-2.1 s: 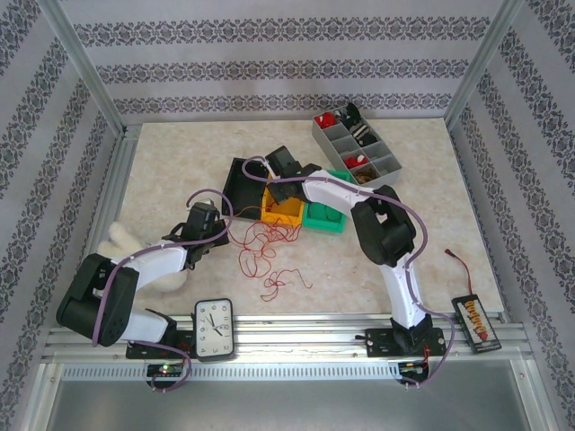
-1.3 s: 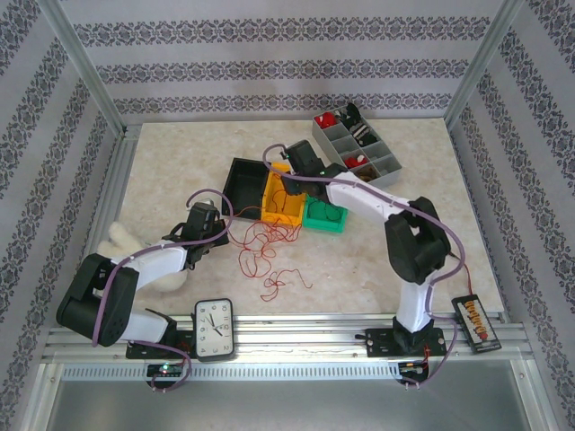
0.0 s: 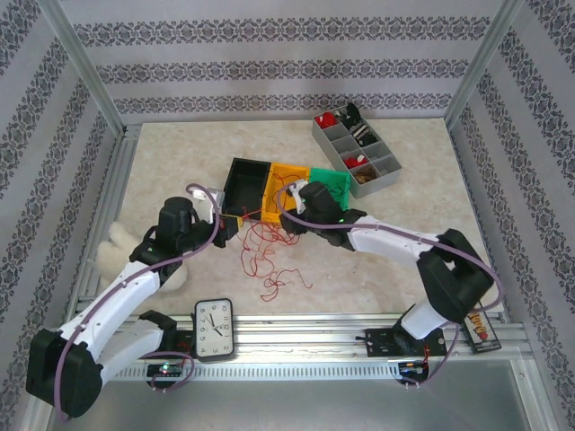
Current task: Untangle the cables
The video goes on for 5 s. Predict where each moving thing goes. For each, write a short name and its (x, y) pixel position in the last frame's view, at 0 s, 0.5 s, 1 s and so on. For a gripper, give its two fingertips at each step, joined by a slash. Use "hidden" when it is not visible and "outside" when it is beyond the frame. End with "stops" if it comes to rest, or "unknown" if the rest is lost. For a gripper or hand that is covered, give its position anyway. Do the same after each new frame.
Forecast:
red cable: (263, 231) (263, 233) (272, 233) (281, 232) (284, 230) (287, 227) (290, 226) (299, 232) (320, 195) (294, 167) (287, 179)
robot's left gripper: (240, 220)/(240, 220) (249, 226)/(249, 226) (249, 224)/(250, 225) (248, 231)/(257, 234) (255, 229)/(264, 234) (274, 234)/(281, 238) (279, 224)/(279, 224) (266, 208)/(266, 208) (260, 228)/(260, 228) (260, 261)/(260, 261) (257, 253)/(257, 254)
robot's right gripper: (283, 218)/(295, 213) (268, 240)/(276, 232) (270, 247)/(270, 247) (278, 235)/(278, 235) (280, 234)/(280, 233) (280, 231)/(280, 231) (283, 231)/(284, 231) (286, 247)/(287, 247) (310, 204)/(311, 204) (283, 161)/(283, 161) (275, 178)/(276, 178)

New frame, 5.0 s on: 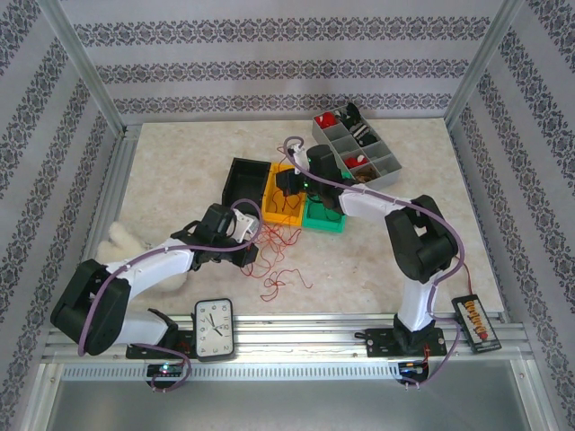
red cable: (287, 179) (287, 186) stops
red cable: (282, 284) (282, 284) (282, 284) (282, 284) (282, 284) (282, 284) (282, 284) (283, 283) (284, 281) (291, 244) (286, 186)
robot's left gripper: (257, 253)/(257, 254) (252, 248)/(253, 249) (252, 248)/(252, 248) (252, 248)/(252, 248) (252, 248)/(253, 248) (253, 246)/(253, 246) (251, 240)/(252, 241) (237, 216)/(238, 216) (233, 216)/(234, 216) (232, 218)/(233, 218) (226, 225)/(226, 225)
robot's right gripper: (275, 177)/(276, 177) (280, 186)/(281, 186) (280, 199)/(281, 199) (284, 202)/(284, 202) (278, 202)/(283, 201) (280, 169)/(293, 167) (291, 224)/(302, 218) (277, 283)/(285, 269) (272, 280)/(275, 274) (287, 242)/(288, 241) (276, 159)/(276, 158)

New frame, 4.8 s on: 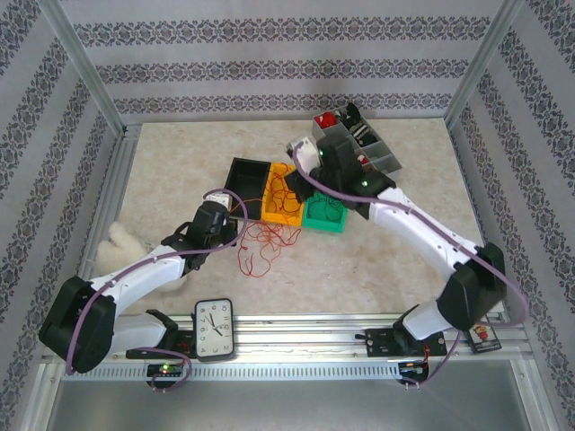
red cable: (291, 192) (279, 178) (285, 188) stops
red cable: (267, 246) (267, 246) (267, 246) (265, 246) (260, 246) (248, 246) (243, 246) (245, 246) stops
orange cable: (261, 233) (261, 235) (261, 235) (259, 235) (255, 234) (247, 231) (244, 230) (246, 231) stops
robot's left gripper: (229, 222)/(230, 222) (222, 225)/(222, 225) (222, 226)/(223, 226) (222, 226)/(223, 226) (217, 221)/(218, 221) (230, 194)/(230, 194) (246, 192)/(246, 192) (246, 193)/(247, 193) (246, 196)/(247, 196) stops
robot's right gripper: (285, 179)/(285, 179) (278, 158)/(279, 158) (289, 179)/(289, 178) (292, 178)/(306, 172) (285, 245)/(297, 237) (278, 244)/(289, 237) (266, 229)/(276, 223) (265, 229)/(274, 224) (275, 232)/(283, 228) (275, 231)/(281, 229) (272, 228)/(278, 226)

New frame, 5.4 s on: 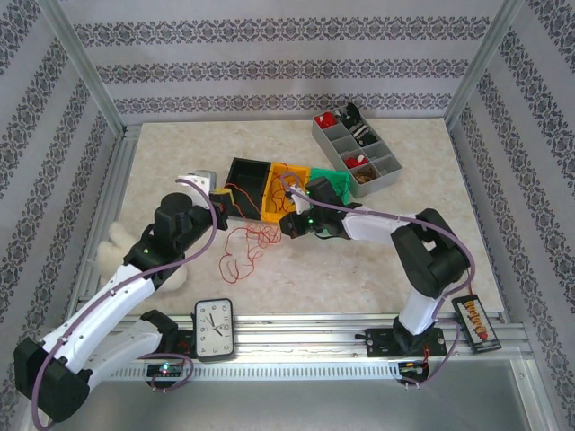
red cable: (251, 247) (277, 234) (305, 222) (306, 223) (302, 228) (300, 223) (300, 221) (305, 224) (311, 219) (320, 211) (333, 202)
orange cable: (250, 232) (256, 229) (255, 226) (251, 232) (247, 240) (252, 242) (257, 244) (257, 246) (258, 245) (261, 245) (264, 248)
robot's left gripper: (229, 191)/(230, 192) (168, 200)/(169, 200) (139, 215)/(140, 214) (125, 217)/(126, 217) (170, 218)/(175, 216) (214, 226)/(236, 228) (256, 221)/(277, 231) (264, 226)/(282, 236) (280, 226)/(294, 233) (282, 234)/(282, 234) (256, 237)/(257, 237)
robot's right gripper: (279, 226)/(279, 226) (320, 219)/(321, 219) (365, 213)/(366, 213) (401, 223)/(402, 224) (364, 212)/(365, 212) (333, 204)/(334, 204) (334, 201)/(334, 200) (337, 204)/(337, 203) (342, 203)/(342, 203) (372, 186)/(373, 186) (422, 176)/(422, 176)

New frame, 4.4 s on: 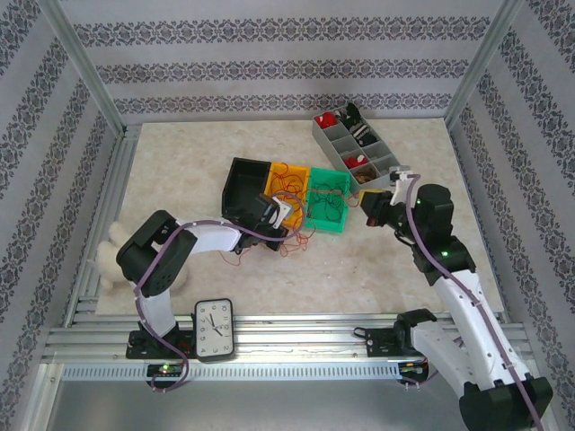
red cable: (318, 213) (330, 204) (342, 194) (351, 183) (347, 170) (347, 169) (354, 168) (345, 164) (306, 171) (292, 182) (288, 190)
orange cable: (261, 244) (264, 247) (267, 251) (270, 253) (270, 254) (270, 251) (264, 249) (260, 250) stops
robot's left gripper: (283, 234)/(283, 234) (260, 237)/(260, 237) (243, 240)/(252, 244) (263, 215)/(282, 231) (308, 216)/(322, 234) (308, 212)/(308, 213) (232, 216)/(233, 216) (212, 227)/(212, 227) stops
robot's right gripper: (361, 193)/(361, 193) (419, 175)/(419, 175) (417, 177)/(418, 177) (396, 175)/(397, 175) (389, 164)/(389, 164) (390, 164)/(391, 164) (418, 164)/(418, 164) (388, 159)/(389, 159) (334, 158)/(335, 158) (320, 160)/(321, 160) (299, 174)/(299, 174)

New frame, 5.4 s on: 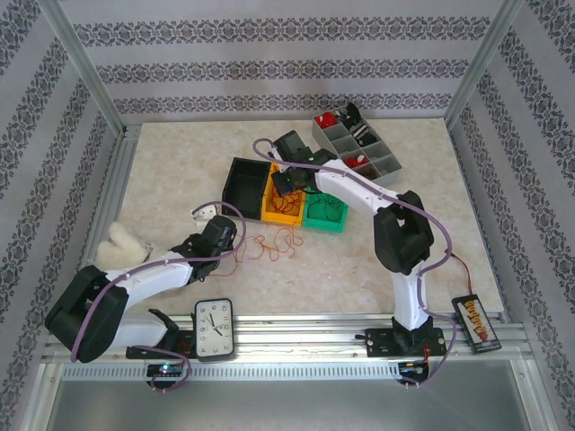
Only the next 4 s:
orange cable: (260, 250) (260, 250) (260, 250) (259, 246) (257, 239) (255, 233) (253, 232) (253, 233) (256, 227)
robot's left gripper: (214, 229)/(215, 229) (214, 229)/(215, 229) (215, 228)/(216, 228) (215, 228)/(216, 228) (218, 227)/(219, 227) (206, 182)/(207, 181) (201, 182)/(202, 182) (202, 189)/(202, 189) (192, 176)/(193, 176)
robot's right gripper: (283, 183)/(284, 183) (280, 196)/(280, 196) (281, 193)/(281, 193) (283, 165)/(296, 163) (290, 177)/(303, 174) (268, 220)/(279, 213) (242, 244)/(250, 236) (239, 235)/(239, 235) (217, 176)/(217, 175)

